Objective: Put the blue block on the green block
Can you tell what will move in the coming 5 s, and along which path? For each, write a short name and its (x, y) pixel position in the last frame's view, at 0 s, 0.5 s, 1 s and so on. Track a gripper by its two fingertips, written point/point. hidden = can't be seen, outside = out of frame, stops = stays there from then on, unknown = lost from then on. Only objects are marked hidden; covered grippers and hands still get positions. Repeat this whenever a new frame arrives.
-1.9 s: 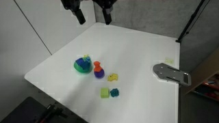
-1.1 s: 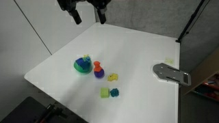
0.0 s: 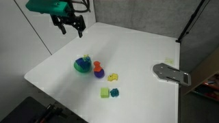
dark blue block: (85, 65) (85, 65) (85, 65) (85, 65) (85, 65) (85, 65) (85, 65) (86, 65) (86, 62) (88, 54) (95, 49)
gripper: (81, 38)/(66, 35) (82, 47)/(69, 44) (83, 57)/(72, 53) (85, 62)/(75, 59) (87, 64)/(79, 60) (89, 64)/(81, 60) (88, 65)/(83, 62) (86, 64)/(85, 63) (86, 61)/(85, 60) (86, 52)/(85, 52) (95, 45)/(94, 44)

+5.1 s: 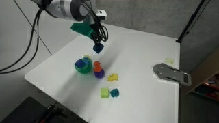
dark blue block: (98, 48) (106, 57) (107, 74) (105, 86) (106, 91) (105, 90) (105, 89) stops
gripper: (98, 45)/(96, 44) (106, 53)/(104, 53) (107, 71)/(106, 70) (106, 84)/(104, 83) (106, 88)/(104, 87) (105, 86)/(103, 85) (105, 86)/(104, 85) (105, 86)/(103, 85) (105, 87)/(102, 86) (108, 86)/(99, 84) (105, 77)/(94, 73)

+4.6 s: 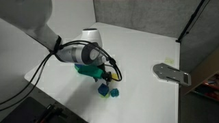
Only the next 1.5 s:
gripper: (108, 85)/(97, 82) (103, 75)/(92, 71) (100, 62)/(89, 57) (97, 49)/(83, 44)

